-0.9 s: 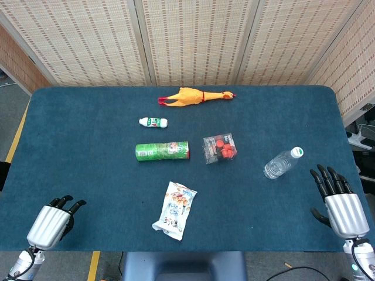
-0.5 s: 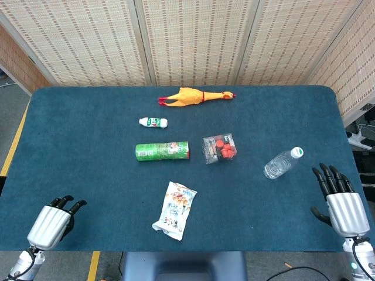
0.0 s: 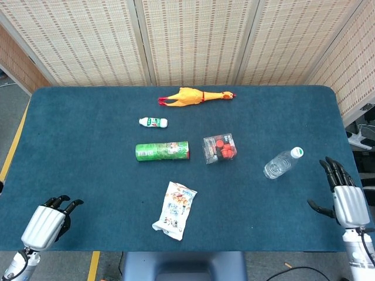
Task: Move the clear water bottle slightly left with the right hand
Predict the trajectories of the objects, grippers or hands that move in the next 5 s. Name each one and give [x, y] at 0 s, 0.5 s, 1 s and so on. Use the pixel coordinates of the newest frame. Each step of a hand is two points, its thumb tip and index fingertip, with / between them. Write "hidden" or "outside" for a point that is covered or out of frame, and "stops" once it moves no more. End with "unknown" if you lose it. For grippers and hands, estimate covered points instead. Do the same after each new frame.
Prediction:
clear water bottle: [282, 163] [282, 163] [279, 161] [278, 158] [280, 152] [254, 168] [257, 163] [271, 156] [270, 159] [263, 165] [260, 169]
right robot hand: [308, 201]/[321, 161] [289, 189]/[301, 152] [276, 174]/[287, 144] [274, 165]/[281, 145] [278, 164]/[276, 140] [253, 179]/[248, 156] [255, 173]/[253, 151] [270, 168]/[265, 145] [269, 170]/[264, 148] [260, 175]/[259, 153] [257, 180]/[255, 156]

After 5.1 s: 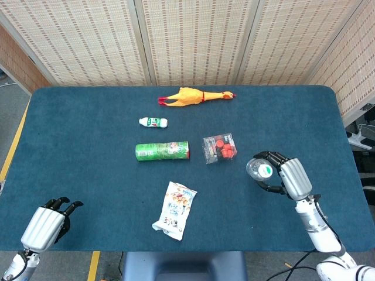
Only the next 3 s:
clear water bottle: [259, 169] [269, 167] [261, 171] [257, 166] stops
right robot hand: [257, 181]/[254, 156] [267, 177]/[264, 155] [259, 182]/[255, 158] [254, 176]/[252, 154] [253, 176]/[251, 156] [266, 181]/[264, 150] [288, 194]/[285, 156]

